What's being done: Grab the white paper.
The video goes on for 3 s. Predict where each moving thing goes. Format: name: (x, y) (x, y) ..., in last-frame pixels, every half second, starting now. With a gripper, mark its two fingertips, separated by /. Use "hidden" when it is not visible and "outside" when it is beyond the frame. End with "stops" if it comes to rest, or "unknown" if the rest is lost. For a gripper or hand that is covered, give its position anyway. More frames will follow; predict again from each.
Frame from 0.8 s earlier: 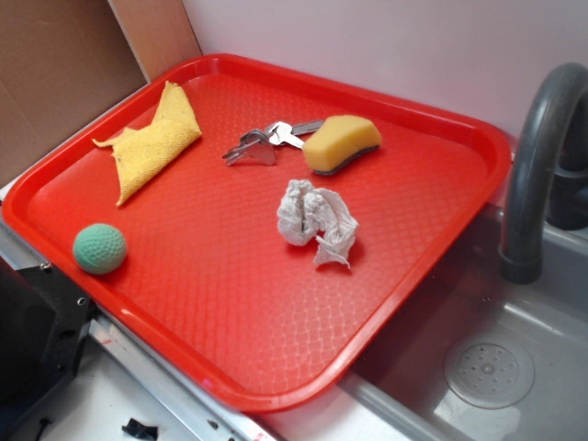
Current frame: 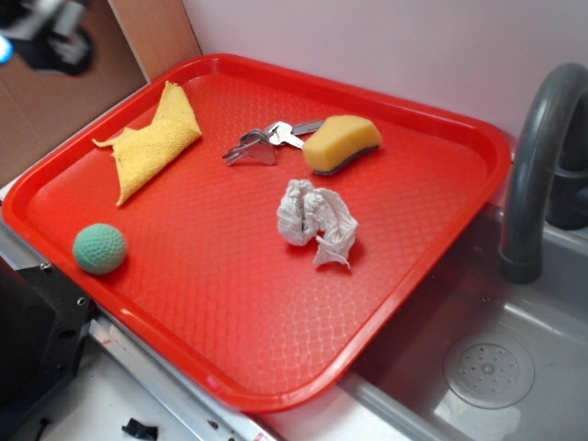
crumpled white paper: (317, 220) (317, 220) (317, 220) (321, 223) (309, 219) (256, 177) (182, 92)
robot's right gripper: (13, 52)/(74, 61) (179, 132)/(254, 140) (272, 194)/(339, 205) (297, 231)/(361, 247) (311, 232)/(350, 242) (277, 188)/(301, 196) (153, 53)/(173, 56)

